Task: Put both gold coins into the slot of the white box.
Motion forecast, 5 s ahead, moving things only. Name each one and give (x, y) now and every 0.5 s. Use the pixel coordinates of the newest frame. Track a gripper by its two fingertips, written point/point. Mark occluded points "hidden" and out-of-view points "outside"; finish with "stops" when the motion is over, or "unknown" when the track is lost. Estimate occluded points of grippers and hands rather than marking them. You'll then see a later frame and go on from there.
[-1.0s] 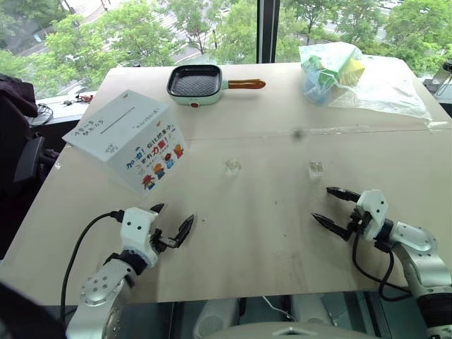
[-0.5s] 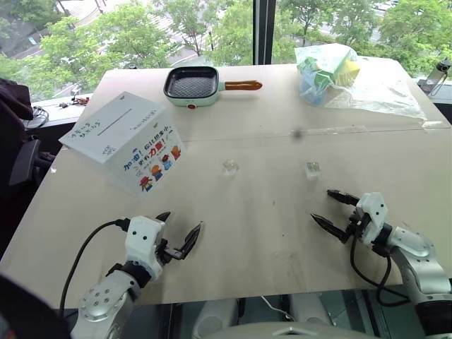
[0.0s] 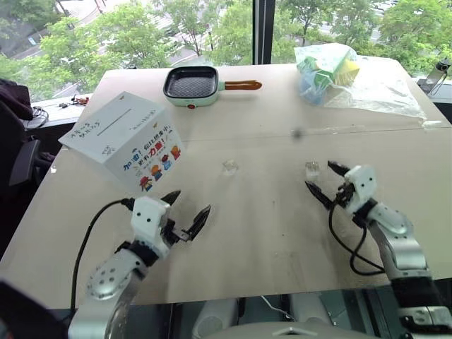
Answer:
gold coin: (313, 167) (311, 167) (291, 156) (256, 141) (246, 149) (244, 150) (133, 108) (73, 119) (81, 127) hidden hidden
gold coin: (230, 166) (228, 166) (228, 166) hidden hidden hidden (221, 166) (219, 166) (216, 166) stops
left gripper: (180, 191)/(210, 205) (188, 178)/(216, 198) (209, 168)/(234, 178) (229, 145)/(232, 147) (237, 146)/(240, 148) (239, 149)/(243, 151) (129, 106)/(132, 109) (69, 117)/(71, 120) (79, 128)/(81, 130) (96, 144)/(104, 151) (117, 166)/(133, 177)
right gripper: (328, 162)/(305, 182) (315, 160)/(310, 165) (292, 149)/(289, 153) (257, 131)/(255, 135) (246, 139)/(244, 143) (244, 141)/(243, 143) (263, 124)/(255, 145) (240, 121)/(232, 149) (239, 123)/(230, 152) (231, 134)/(224, 157) (222, 147)/(216, 164)

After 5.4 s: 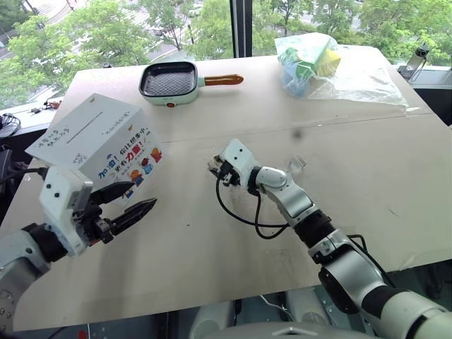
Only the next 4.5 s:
gold coin: (213, 165) (209, 143) (193, 128) (189, 127) (160, 114) (120, 116) (78, 122) (72, 129) hidden hidden
left gripper: (135, 183)/(157, 198) (150, 160)/(170, 171) (176, 132)/(183, 137) (184, 127)/(187, 129) (154, 111)/(157, 113) (115, 113)/(118, 115) (76, 119)/(78, 122) (71, 127)/(73, 129) (83, 124)/(90, 130) (104, 109)/(114, 121)
right gripper: (215, 157)/(209, 169) (211, 139)/(207, 143) (193, 124)/(191, 127) (190, 123)/(188, 126) (196, 124)/(188, 131) (193, 121)/(183, 136) (187, 117)/(176, 140) (187, 118)/(176, 142) (194, 120)/(184, 144) (226, 129)/(218, 152)

